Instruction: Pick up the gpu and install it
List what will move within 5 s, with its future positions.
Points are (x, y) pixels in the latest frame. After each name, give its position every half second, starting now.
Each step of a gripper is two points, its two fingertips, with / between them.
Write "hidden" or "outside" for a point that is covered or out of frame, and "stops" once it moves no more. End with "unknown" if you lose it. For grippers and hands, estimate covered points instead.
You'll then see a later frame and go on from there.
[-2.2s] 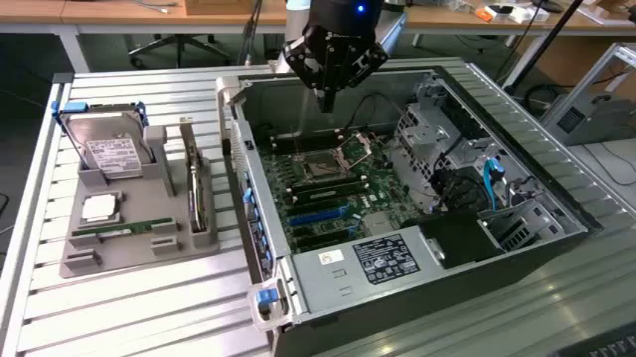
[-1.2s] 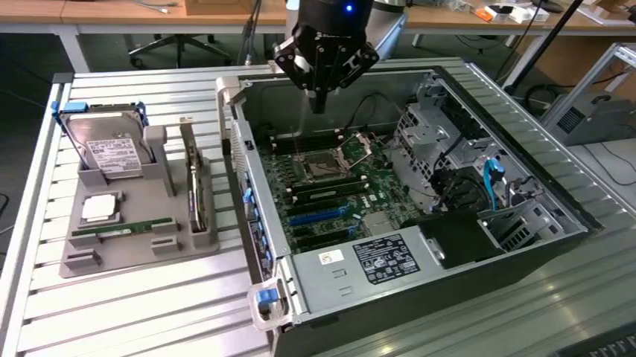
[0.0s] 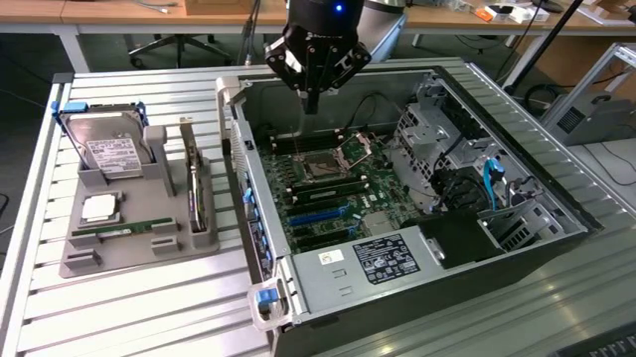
gripper: (330, 106)/(330, 106) (327, 106)/(327, 106) (325, 106)/(325, 106) (323, 107)/(322, 107) (320, 107)/(320, 107) (317, 107)/(316, 107) (313, 107)/(313, 107) (309, 108)/(309, 108) (304, 108)/(303, 108) (300, 109)/(299, 109) (294, 109)/(294, 109)

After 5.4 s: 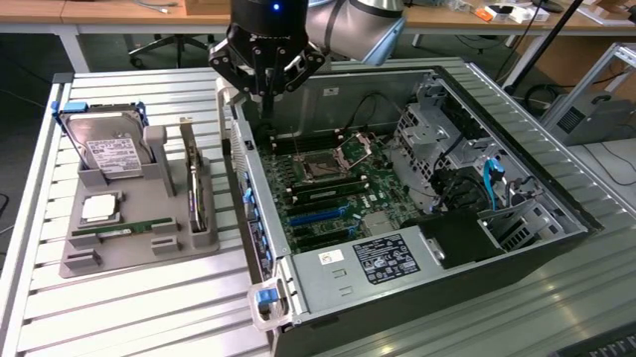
gripper: (290, 109)/(290, 109) (286, 110)/(285, 110) (280, 110)/(279, 110) (275, 111)/(275, 111) (269, 111)/(268, 111) (262, 112)/(261, 112) (257, 113)/(256, 113) (250, 113)/(250, 113) (247, 113)/(246, 114) (241, 114)/(241, 114) (236, 115)/(235, 115)

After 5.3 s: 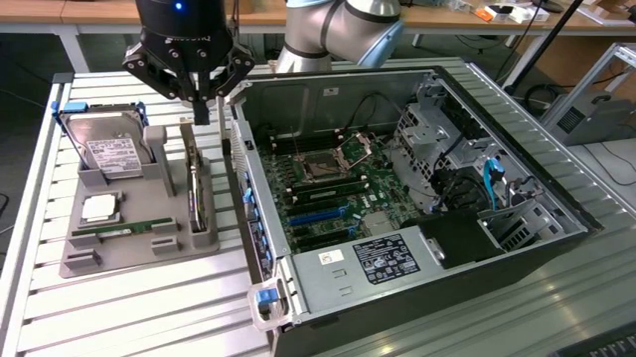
gripper: (233, 115)/(233, 115) (229, 115)/(228, 115) (224, 116)/(224, 116) (219, 116)/(219, 116) (213, 117)/(212, 117) (207, 117)/(206, 117) (201, 118)/(201, 118) (196, 118)/(195, 118) (190, 119)/(189, 119) (182, 119)/(182, 120) (172, 120)/(171, 121)

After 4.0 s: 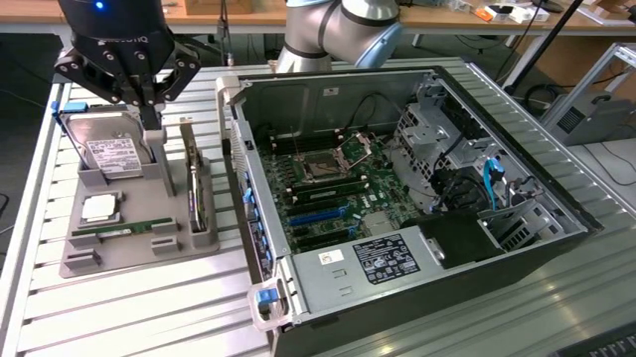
gripper: (190, 119)/(189, 119) (182, 119)/(182, 120) (172, 120)/(171, 121) (163, 121)/(162, 121) (154, 122)/(153, 122) (146, 123)/(145, 123) (138, 124)/(137, 124) (128, 125)/(128, 125) (118, 125)/(118, 126) stops

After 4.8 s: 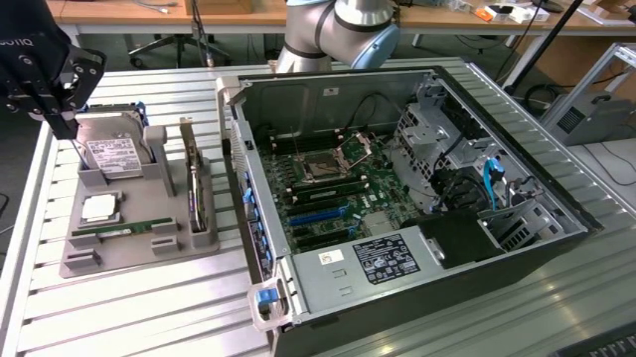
gripper: (118, 126)/(117, 126) (119, 127)/(119, 127) (121, 127)/(120, 127) (124, 128)/(123, 128) (127, 128)/(127, 128) (141, 128)/(141, 128) (171, 129)/(170, 129) (182, 129)/(181, 129) stops

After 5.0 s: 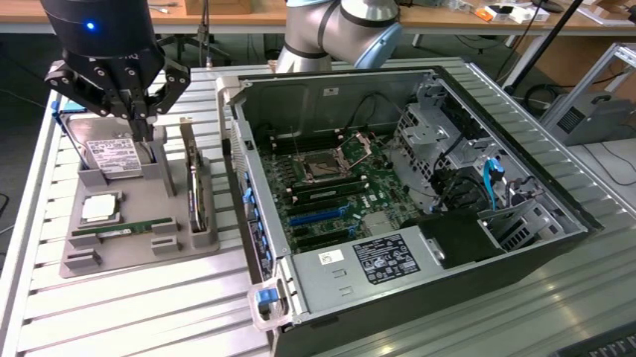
gripper: (182, 129)/(181, 129) (190, 129)/(173, 130) (192, 129)/(171, 130) (192, 130)/(171, 131) (193, 131)/(172, 133) (193, 133)/(172, 134) (193, 134)/(172, 135) stops

